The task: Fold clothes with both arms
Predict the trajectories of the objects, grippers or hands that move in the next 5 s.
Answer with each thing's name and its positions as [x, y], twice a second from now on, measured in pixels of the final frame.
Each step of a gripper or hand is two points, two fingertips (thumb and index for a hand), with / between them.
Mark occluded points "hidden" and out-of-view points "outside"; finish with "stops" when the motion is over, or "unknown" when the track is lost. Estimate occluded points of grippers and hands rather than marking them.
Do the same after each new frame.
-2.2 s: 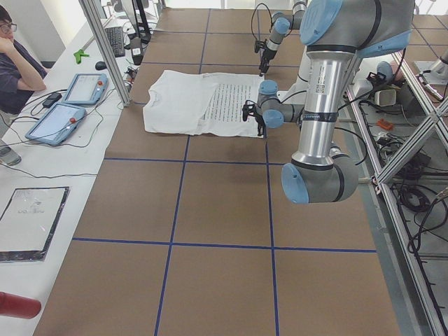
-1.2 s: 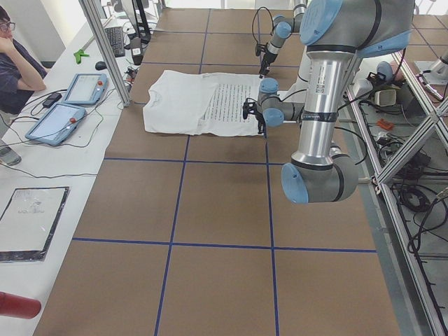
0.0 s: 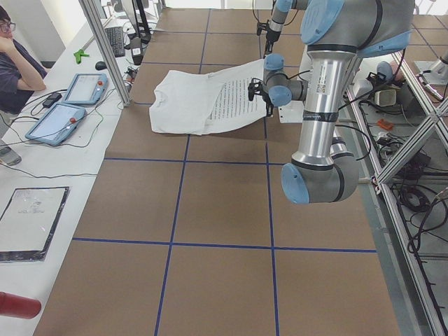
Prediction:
white printed T-shirt: [206, 101] [206, 101] [204, 102] [200, 103] [196, 104] stops
human hand: [6, 39]/[1, 37] [6, 39]/[1, 37] [6, 39]/[1, 37] [6, 39]/[1, 37] [6, 39]/[1, 37] [6, 39]/[1, 37] [6, 38]/[1, 37] [6, 37]/[4, 37] [8, 36]/[11, 37] [9, 35]/[17, 38] [14, 35]/[24, 38]
robot's left gripper: [268, 115]/[268, 115] [263, 95]/[263, 95] [230, 90]/[230, 90] [210, 92]/[210, 91] [190, 105]/[190, 105] [171, 115]/[171, 115] [169, 122]/[169, 122] [174, 125]/[175, 122] [192, 132]/[196, 120] [212, 135]/[215, 122] [215, 132]/[216, 127]
robot's right gripper: [264, 58]/[264, 58] [262, 43]/[262, 42] [237, 37]/[237, 36] [216, 28]/[216, 28] [200, 39]/[200, 39] [190, 54]/[190, 54] [188, 63]/[188, 63] [187, 65]/[187, 62] [189, 63]/[189, 54] stops

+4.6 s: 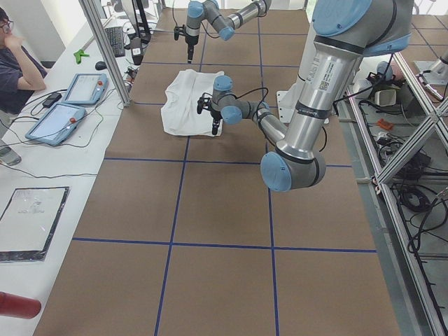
white printed T-shirt: [194, 104] [194, 106] [193, 109] [186, 123] [178, 136] [176, 139] [175, 141] [175, 141] [175, 141] [175, 141] [181, 133]
human hand: [10, 35]/[19, 38] [15, 35]/[25, 39] [20, 36]/[30, 39] [21, 34]/[31, 37] [22, 33]/[32, 34] [15, 33]/[22, 31] stops
robot's left gripper: [214, 135]/[216, 122] [215, 131]/[216, 128] [212, 136]/[212, 136] [181, 159]/[181, 159] [147, 169]/[147, 168] [143, 164]/[149, 158] [148, 160]/[157, 147] [153, 157]/[161, 144] [154, 156]/[162, 143] stops
robot's right gripper: [189, 63]/[190, 53] [190, 63]/[190, 53] [190, 64]/[190, 54] [190, 64]/[190, 55] [192, 68]/[193, 59] [197, 78]/[199, 69] [204, 95]/[211, 88] [204, 106]/[212, 100] [207, 108]/[214, 103] [208, 107]/[211, 104] [204, 100]/[204, 99]

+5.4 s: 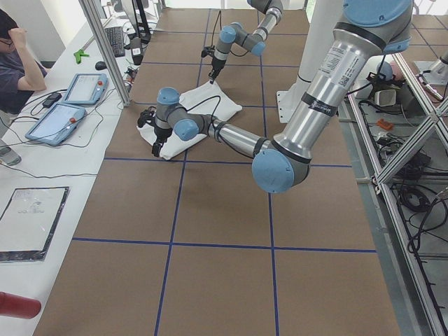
white printed T-shirt: [190, 120] [202, 114] [215, 108] [220, 106] stops
robot's right gripper: [211, 83]/[212, 83] [236, 77]/[236, 76] [252, 83]/[253, 82] [261, 84]/[261, 84] [254, 84]/[256, 78] [230, 87]/[233, 77] [214, 99]/[217, 87] [213, 102]/[214, 89] [214, 100]/[215, 87] [215, 96]/[215, 82] [215, 82]/[213, 68]

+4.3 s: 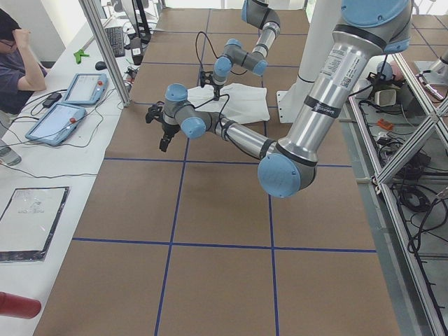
human hand: [15, 34]/[22, 31] [16, 34]/[23, 31] [16, 34]/[23, 31] [16, 34]/[23, 31] [15, 34]/[22, 31] [15, 34]/[22, 31] [15, 34]/[23, 32] [15, 34]/[22, 32] [11, 30]/[17, 29] [7, 27]/[13, 26] [4, 27]/[10, 25]
robot's left gripper: [164, 151]/[172, 137] [164, 151]/[172, 137] [164, 151]/[172, 138] [165, 151]/[172, 138] [165, 151]/[172, 138] [165, 151]/[172, 138] [165, 151]/[173, 137] [165, 151]/[173, 137] [166, 151]/[174, 137] [167, 150]/[175, 136] [181, 142]/[187, 127]
robot's right gripper: [215, 98]/[215, 84] [215, 88]/[213, 74] [217, 72]/[214, 58] [222, 76]/[220, 63] [235, 87]/[236, 75] [238, 91]/[242, 79] [234, 93]/[239, 81] [237, 90]/[241, 77] [246, 79]/[247, 65] [247, 73]/[247, 59] [241, 70]/[241, 57]

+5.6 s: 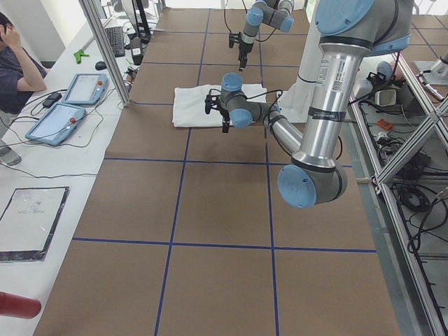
robot's left gripper: [223, 132]/[225, 117] [251, 130]/[248, 115] [263, 126]/[260, 114] [266, 124]/[263, 112] [265, 122]/[263, 113] [264, 118]/[263, 117] stops
robot's right gripper: [240, 71]/[239, 60] [239, 70]/[239, 60] [239, 71]/[239, 61] [239, 71]/[239, 61] [239, 71]/[239, 61] [239, 71]/[239, 61] [244, 75]/[247, 66] [251, 87]/[258, 80] [258, 91]/[266, 86] [258, 92]/[266, 88] [258, 91]/[260, 90]

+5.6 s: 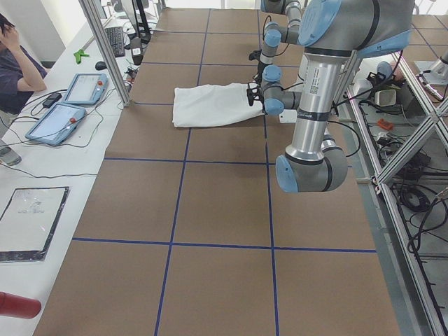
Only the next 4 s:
white printed T-shirt: [220, 105] [226, 105] [224, 107] [222, 109] [219, 111] [216, 112] [215, 113] stops
robot's left gripper: [264, 112]/[264, 112] [272, 97]/[272, 97] [268, 93]/[268, 92] [236, 97]/[236, 96] [215, 110]/[215, 110] [203, 116]/[203, 116] [199, 119]/[199, 119] [196, 122]/[197, 114] [193, 126]/[197, 113]
robot's right gripper: [258, 88]/[258, 87] [266, 76]/[267, 76] [264, 67]/[265, 66] [240, 66]/[240, 66] [218, 82]/[218, 81] [205, 84]/[206, 84] [200, 87]/[201, 87] [197, 91]/[201, 86] [203, 97]/[209, 88]

